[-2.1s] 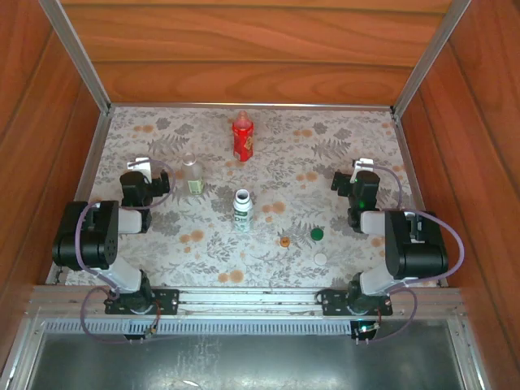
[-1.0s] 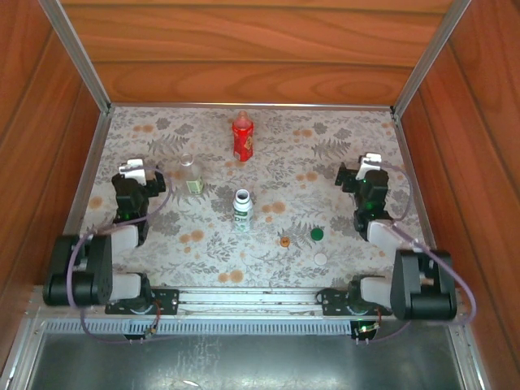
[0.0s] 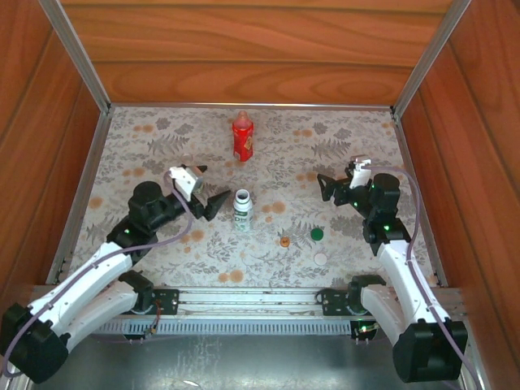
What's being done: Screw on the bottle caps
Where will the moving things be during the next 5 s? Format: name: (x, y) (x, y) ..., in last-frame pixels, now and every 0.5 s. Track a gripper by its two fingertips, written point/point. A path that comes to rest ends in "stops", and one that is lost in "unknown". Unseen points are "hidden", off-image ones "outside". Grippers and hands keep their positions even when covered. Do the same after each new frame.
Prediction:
white bottle: (243, 210) (243, 210) (243, 210) (243, 210) (247, 208) (253, 206) (256, 210) stops
robot's left gripper: (208, 168)/(229, 191) (230, 184)/(246, 209) (234, 191)/(249, 214) (241, 197)/(252, 216) (243, 199)/(251, 214) (254, 194)/(259, 211) (256, 197)/(260, 217) (259, 199)/(262, 217) stops
robot's right gripper: (319, 176)/(344, 170) (315, 177)/(341, 172) (314, 177)/(340, 172) (314, 177)/(339, 172) (317, 176)/(343, 174) (323, 189)/(348, 198) (307, 207)/(333, 211) (305, 208)/(331, 212) (303, 211)/(328, 215) (302, 214)/(327, 218) (304, 226)/(327, 228)

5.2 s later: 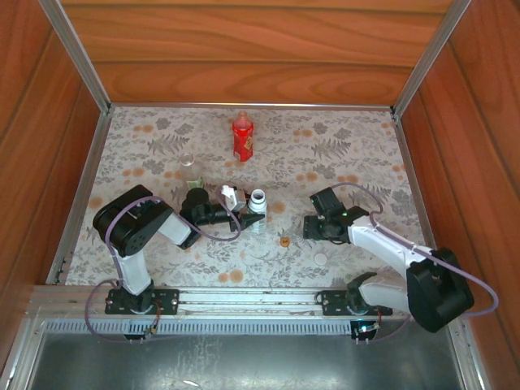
robot's right gripper: (306, 229)/(327, 231) (310, 232)/(326, 233) (310, 232)/(324, 233) (309, 230)/(323, 231) (308, 232)/(322, 233) (309, 234)/(321, 235) (299, 209)/(312, 208) (274, 187)/(287, 183) (253, 192)/(265, 186) (253, 198)/(265, 191) (252, 199)/(264, 192)

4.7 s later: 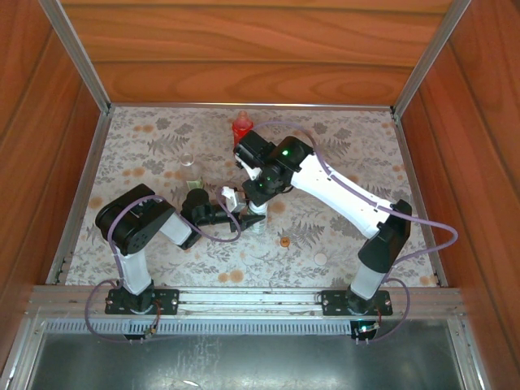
robot's right gripper: (253, 199)/(264, 192) (253, 198)/(264, 192) (253, 198)/(263, 192) (248, 196)/(268, 185) (259, 192)/(269, 190) (259, 193)/(264, 191) (263, 199)/(266, 199) (263, 190)/(268, 190) (265, 202)/(267, 202) (262, 189)/(268, 189) (263, 193)/(264, 193)

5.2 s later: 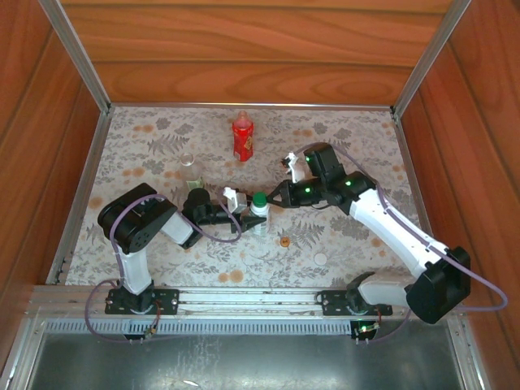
white bottle: (259, 215) (260, 217) (261, 221) (261, 215) (260, 210) (260, 207) (258, 212) (256, 219) (257, 218) (254, 201) (255, 209)
green bottle cap: (259, 199) (259, 198) (260, 199) (260, 193) (261, 187) (261, 184) (259, 191) (257, 200) (256, 199) (255, 184) (256, 193)
robot's left gripper: (263, 202)/(266, 218) (266, 205)/(266, 221) (267, 209)/(265, 226) (267, 210)/(264, 226) (266, 206)/(265, 222) (263, 188)/(268, 202) (261, 188)/(265, 203) (262, 209)/(260, 226) (262, 208)/(260, 225) (256, 181)/(264, 196) (253, 195)/(259, 211)
robot's right gripper: (266, 201)/(267, 201) (268, 207)/(278, 190) (259, 208)/(260, 185) (255, 209)/(254, 193) (255, 205)/(255, 193) (256, 183)/(265, 176) (259, 195)/(272, 182) (251, 214)/(255, 193) (249, 211)/(251, 198) (251, 178)/(261, 171) (261, 191)/(273, 173)

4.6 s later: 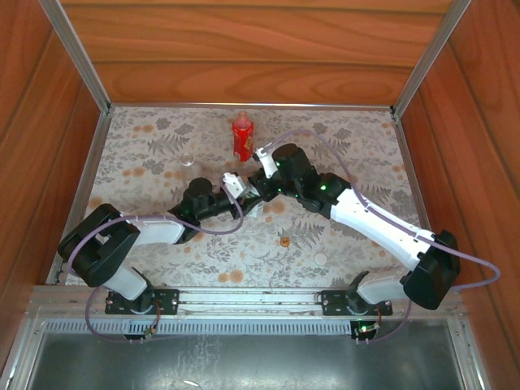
white bottle: (253, 197) (256, 212) (257, 222) (258, 223) (260, 212) (262, 202) (262, 205) (262, 211) (262, 213) (274, 199) (285, 165)
green bottle cap: (254, 180) (257, 196) (258, 206) (258, 205) (258, 193) (262, 182) (265, 186) (264, 192) (263, 194) hidden hidden
robot's left gripper: (255, 181)/(263, 195) (255, 199)/(259, 216) (263, 211)/(262, 229) (264, 213)/(261, 231) (263, 194)/(266, 210) (264, 185)/(270, 199) (264, 196)/(267, 213) (265, 199)/(267, 215) (266, 199)/(268, 215) (262, 189)/(268, 216) (239, 176)/(256, 201)
robot's right gripper: (251, 178)/(261, 171) (262, 196)/(272, 176) (253, 218)/(256, 198) (252, 216)/(253, 203) (252, 192)/(259, 181) (256, 177)/(266, 170) (268, 184)/(283, 167) (263, 190)/(276, 175) (257, 203)/(265, 190) (264, 194)/(272, 185) (282, 140)/(293, 136)

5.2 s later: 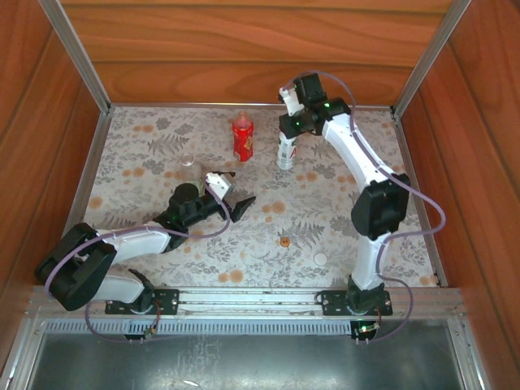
clear bottle with green label: (191, 174) (191, 174) (191, 174) (191, 174) (191, 174) (191, 174) (192, 175) (194, 174) (203, 178) (232, 195) (251, 206)
robot's left gripper: (236, 174)/(254, 197) (232, 172)/(252, 193) (227, 167)/(249, 189) (182, 158)/(212, 174) (170, 169)/(200, 180) (171, 171)/(199, 180) (175, 163)/(202, 172) (183, 161)/(202, 168) (192, 163)/(207, 171) (235, 183)/(241, 197) (252, 188)/(256, 212)
robot's right gripper: (282, 128)/(292, 124) (283, 122)/(293, 119) (281, 121)/(302, 112) (267, 150)/(290, 134) (246, 173)/(265, 152) (244, 171)/(263, 150) (243, 172)/(262, 152) (243, 172)/(262, 152) (246, 178)/(264, 159) (266, 189)/(287, 170) (274, 194)/(297, 175)

